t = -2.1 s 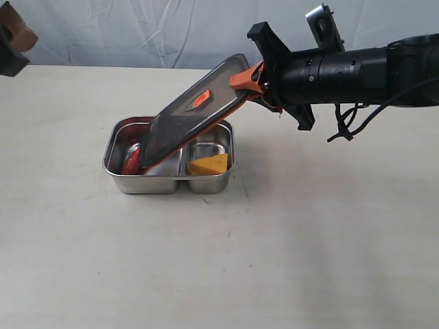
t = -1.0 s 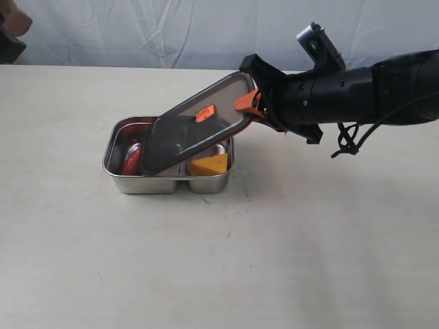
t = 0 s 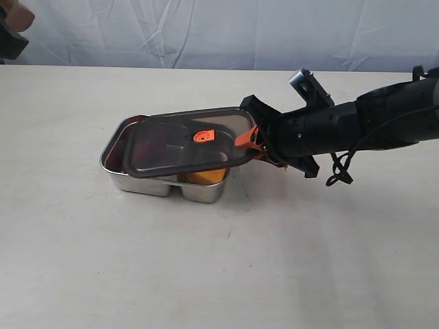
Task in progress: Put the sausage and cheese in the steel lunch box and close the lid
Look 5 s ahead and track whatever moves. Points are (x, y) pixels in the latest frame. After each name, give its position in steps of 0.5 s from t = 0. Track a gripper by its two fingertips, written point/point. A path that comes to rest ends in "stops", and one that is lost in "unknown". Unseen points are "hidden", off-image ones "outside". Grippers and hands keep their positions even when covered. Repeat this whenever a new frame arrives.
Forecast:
dark transparent lid with orange valve: (190, 142) (184, 144) (178, 153) (178, 155) (178, 156) (178, 156) (178, 156) (178, 156) (177, 156) (172, 154) (168, 154)
steel lunch box: (167, 158) (163, 161) (157, 167) stops
yellow cheese wedge: (206, 173) (202, 177) (195, 187) stops
robot's left gripper: outside/(27, 21) outside/(27, 21) outside/(27, 21) outside/(27, 22) outside/(27, 21) outside/(17, 25) outside (12, 90)/(13, 91) (29, 102)/(29, 102) (29, 102)/(29, 102) (31, 96)/(32, 97)
robot's right gripper: (234, 149)/(243, 157) (227, 153)/(236, 162) (222, 158)/(232, 167) (220, 171)/(237, 182) (213, 171)/(240, 189) (239, 152)/(264, 166) (263, 154)/(263, 154) (259, 165)/(259, 165) (246, 170)/(246, 170) (241, 173)/(241, 173) (233, 160)/(233, 160)

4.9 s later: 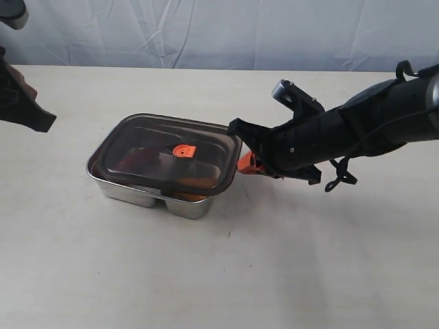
dark transparent lid with orange valve: (169, 154) (163, 155) (160, 156) stops
robot's left gripper: (31, 97)/(32, 97) (32, 96)/(32, 96) (32, 96)/(32, 96) (98, 113)/(99, 113) (109, 146)/(109, 147) (121, 154)/(121, 154) (127, 157)/(127, 157) (130, 149)/(130, 149) (62, 43)/(63, 43) outside outside
robot's right gripper: (237, 168)/(237, 168) (226, 160)/(226, 160) (227, 170)/(227, 170) (215, 135)/(215, 135) (225, 140)/(225, 140) (218, 142)/(218, 142) (218, 144)/(218, 144) (222, 131)/(222, 131) outside (368, 108)/(368, 108) (398, 98)/(398, 98)

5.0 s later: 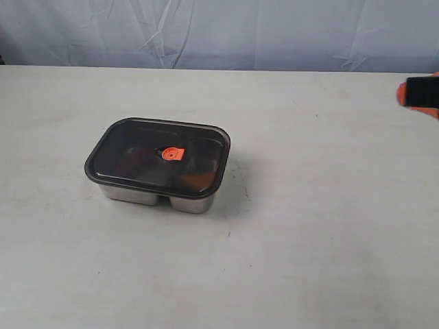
robot's right gripper: (398, 98)/(398, 98) outside outside outside stops

